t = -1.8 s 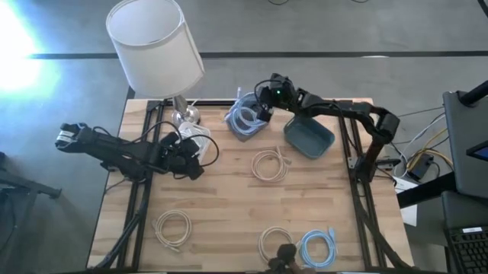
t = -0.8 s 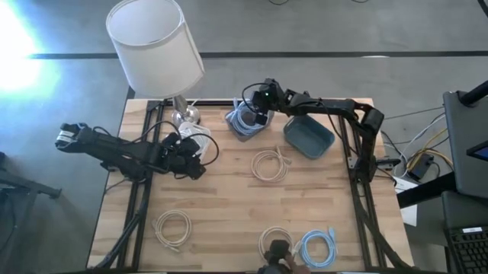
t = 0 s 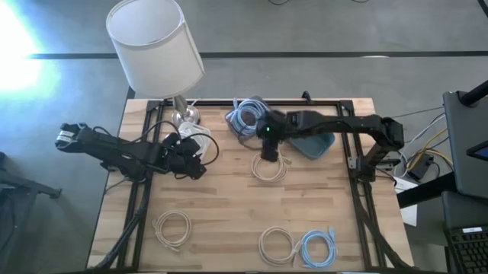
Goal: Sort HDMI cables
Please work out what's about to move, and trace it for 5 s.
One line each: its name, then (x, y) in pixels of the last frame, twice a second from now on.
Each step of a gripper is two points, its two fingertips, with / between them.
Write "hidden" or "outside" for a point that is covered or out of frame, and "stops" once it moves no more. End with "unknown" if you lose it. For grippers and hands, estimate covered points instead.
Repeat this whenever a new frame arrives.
beige coiled cable: (270, 165) (270, 165) (270, 165) (270, 165) (272, 163) (285, 149) (299, 136) (309, 128) (313, 130) (313, 131) (309, 132)
robot's right gripper: (262, 142)/(263, 137) (270, 179)/(270, 173) (267, 183)/(268, 179) (271, 180)/(271, 177) (264, 183)/(263, 182) (269, 163)/(268, 162) (289, 144)/(290, 142) (303, 141)/(303, 140) (304, 143)/(305, 141) (303, 144)/(305, 141) (295, 142)/(297, 137)

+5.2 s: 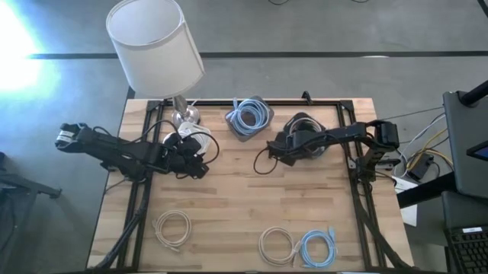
beige coiled cable: (172, 229) (172, 229) (172, 229) (172, 229) (173, 228) (182, 219) (203, 199) (216, 184) (218, 179) (221, 172) (224, 171)
robot's left gripper: (200, 147)/(204, 152) (206, 151)/(210, 158) (204, 179)/(205, 186) (187, 204)/(187, 210) (184, 212)/(183, 218) (184, 212)/(183, 218) (197, 207)/(197, 208) (211, 168)/(212, 169) (210, 166)/(211, 168) (211, 159)/(212, 160) (215, 160)/(216, 161)
robot's right gripper: (293, 141)/(295, 136) (279, 147)/(281, 143) (266, 169)/(267, 165) (254, 176)/(254, 172) (249, 184)/(248, 180) (242, 179)/(241, 174) (240, 181)/(237, 174) (235, 178)/(234, 171) (234, 176)/(233, 169) stops

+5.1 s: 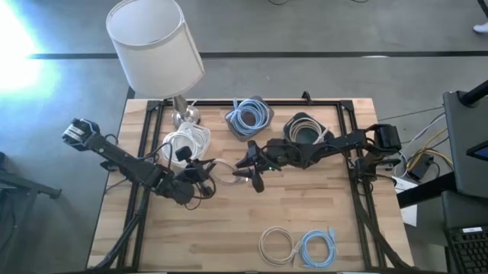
beige coiled cable: (224, 171) (226, 169) (240, 159) (291, 128) (296, 131) (301, 132) (303, 132) (306, 132) stops
robot's right gripper: (232, 172)/(232, 168) (234, 170)/(234, 169) (243, 167)/(244, 166) (291, 132)/(292, 131) (304, 134)/(305, 134) (303, 139)/(305, 137) (310, 139)/(315, 135) (316, 135)/(323, 131) (304, 137)/(310, 132) (275, 187)/(274, 179) (277, 226)/(275, 218)

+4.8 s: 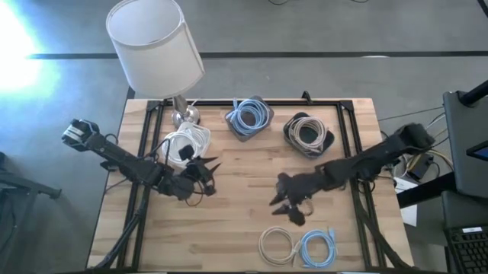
beige coiled cable: (278, 246) (278, 246) (278, 245) (279, 242) (285, 223) (292, 184) (300, 144) (305, 130) (307, 131) stops
robot's left gripper: (217, 158)/(220, 163) (222, 153)/(225, 158) (224, 150)/(226, 155) (226, 154)/(228, 159) stops
robot's right gripper: (272, 214)/(271, 206) (278, 237)/(277, 228) (274, 234)/(274, 225) (273, 228)/(273, 224) (278, 210)/(278, 210) (285, 153)/(285, 153) (311, 123)/(311, 123) (324, 124)/(325, 123) (318, 125)/(323, 122) (302, 141)/(307, 136) (311, 192)/(315, 187)

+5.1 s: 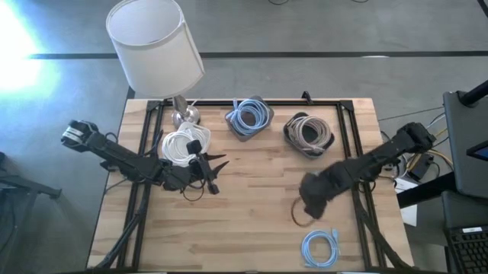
blue coiled cable: (320, 249) (320, 249) (320, 250) (319, 252) (318, 251) (302, 235) (283, 215) (266, 165) (250, 114) stops
robot's left gripper: (226, 155)/(228, 160) (226, 153)/(228, 158) (226, 141)/(229, 146) stops
robot's right gripper: (316, 203)/(319, 197) (315, 240)/(317, 234) (317, 242)/(318, 235) (316, 234)/(317, 228) (315, 241)/(315, 235) (313, 239)/(313, 236) (287, 203)/(287, 202) (277, 131)/(278, 131) (265, 103)/(265, 102) (265, 101)/(265, 101) (267, 105)/(268, 104)

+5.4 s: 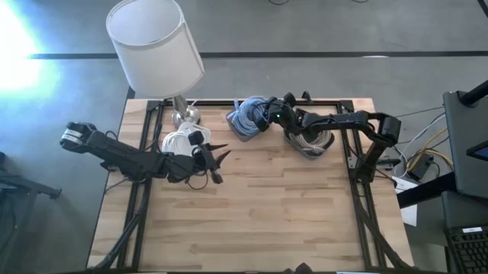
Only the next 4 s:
robot's left gripper: (227, 144)/(230, 149) (226, 142)/(229, 147) (214, 136)/(217, 141) (198, 141)/(200, 146) (195, 152)/(196, 157) (189, 153)/(190, 159) (188, 154)/(189, 160) (191, 158)/(191, 163) (191, 158)/(192, 163)
robot's right gripper: (263, 107)/(267, 104) (255, 112)/(259, 107) (259, 132)/(261, 127) (283, 144)/(285, 138) (296, 152)/(296, 145) (303, 156)/(303, 150) (306, 165)/(305, 159) (305, 167)/(305, 161) (304, 170)/(303, 164)

